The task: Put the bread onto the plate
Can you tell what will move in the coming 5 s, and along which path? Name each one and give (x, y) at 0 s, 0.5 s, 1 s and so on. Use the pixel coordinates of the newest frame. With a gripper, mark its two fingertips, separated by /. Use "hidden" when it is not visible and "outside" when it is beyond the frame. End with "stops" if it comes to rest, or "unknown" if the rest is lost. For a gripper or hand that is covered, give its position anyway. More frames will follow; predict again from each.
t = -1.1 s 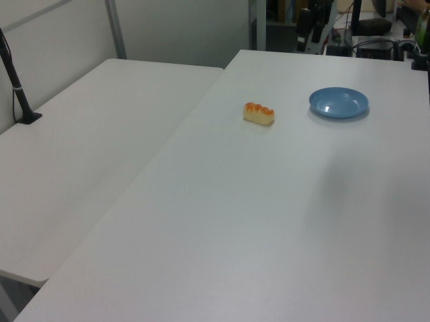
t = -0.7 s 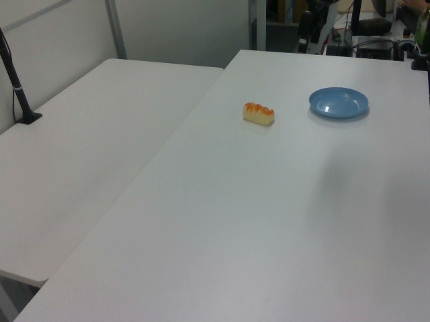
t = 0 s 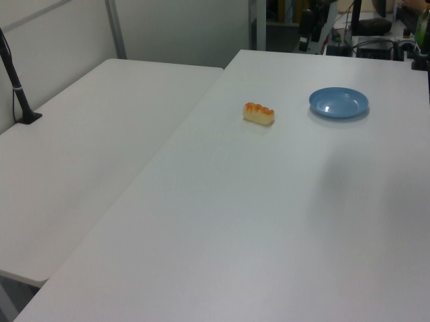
bread roll: (259, 113) (259, 113) (259, 113) (259, 113) (259, 113) (259, 113) (269, 104) (298, 87) (336, 85) (341, 85) (337, 97)
gripper: (315, 42)/(303, 51) (316, 40)/(305, 49) (312, 37)/(299, 47) (287, 58)/(274, 69) (274, 84)/(259, 95) (269, 105)/(254, 116) (264, 106)/(257, 111) (305, 79)/(300, 85) (340, 83)/(338, 89) (343, 81)/(343, 87) (338, 95)/(337, 102)

